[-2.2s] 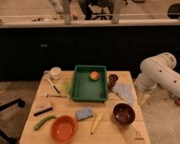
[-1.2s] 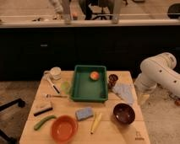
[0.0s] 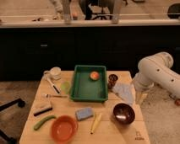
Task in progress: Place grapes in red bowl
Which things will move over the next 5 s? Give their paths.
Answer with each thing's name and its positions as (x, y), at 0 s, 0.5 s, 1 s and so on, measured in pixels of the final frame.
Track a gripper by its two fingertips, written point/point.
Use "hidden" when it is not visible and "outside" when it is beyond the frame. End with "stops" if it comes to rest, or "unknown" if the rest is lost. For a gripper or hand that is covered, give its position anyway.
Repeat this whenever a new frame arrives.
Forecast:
robot's right gripper: (137, 103)/(131, 84) (133, 102)/(120, 84) (132, 102)/(117, 85) (131, 102)/(117, 85) (128, 96)/(113, 80) (125, 89)/(109, 76) (123, 81)/(106, 71) (121, 80)/(105, 72) (122, 81)/(105, 73) (122, 81)/(106, 74) (123, 82)/(108, 75)

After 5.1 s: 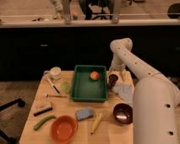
bunch of dark red grapes: (113, 81) (113, 81) (113, 81) (114, 82) (113, 82) (113, 83) (114, 84) (115, 86) (112, 90) (107, 94) (101, 100)
robot's right gripper: (124, 82)/(108, 75) (119, 80)/(113, 77) (117, 78)/(116, 78) (116, 76)/(115, 76) (116, 76)/(115, 75) (116, 76)/(114, 76) (116, 80)/(115, 80) (116, 80)/(115, 80) (113, 81)/(112, 81) (107, 88)/(105, 87) (101, 93)/(99, 93)

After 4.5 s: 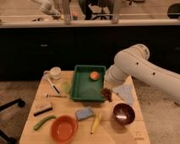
bunch of dark red grapes: (107, 94) (101, 100) (99, 100) (94, 101) (85, 107) (78, 114) (74, 120) (72, 122) (69, 125) (66, 127) (61, 130)
robot's right gripper: (107, 88)/(105, 87) (101, 93)/(99, 93) (100, 94)/(98, 94) (99, 94)/(98, 94) (88, 101)/(87, 101) (81, 109)/(79, 110) (74, 114)/(73, 115) (71, 115)/(69, 116) (67, 119)/(66, 119) (64, 121)/(63, 122) (58, 125)/(57, 125)

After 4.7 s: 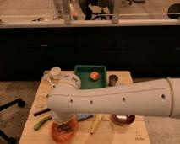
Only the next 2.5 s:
bunch of dark red grapes: (65, 128) (58, 132) (54, 132) (53, 130) (56, 128) (58, 128)
robot's right gripper: (63, 123)/(61, 123) (55, 127)/(53, 128) (51, 127)/(49, 128) (51, 124)/(49, 125) (54, 122)/(52, 122) (57, 122)/(55, 122)

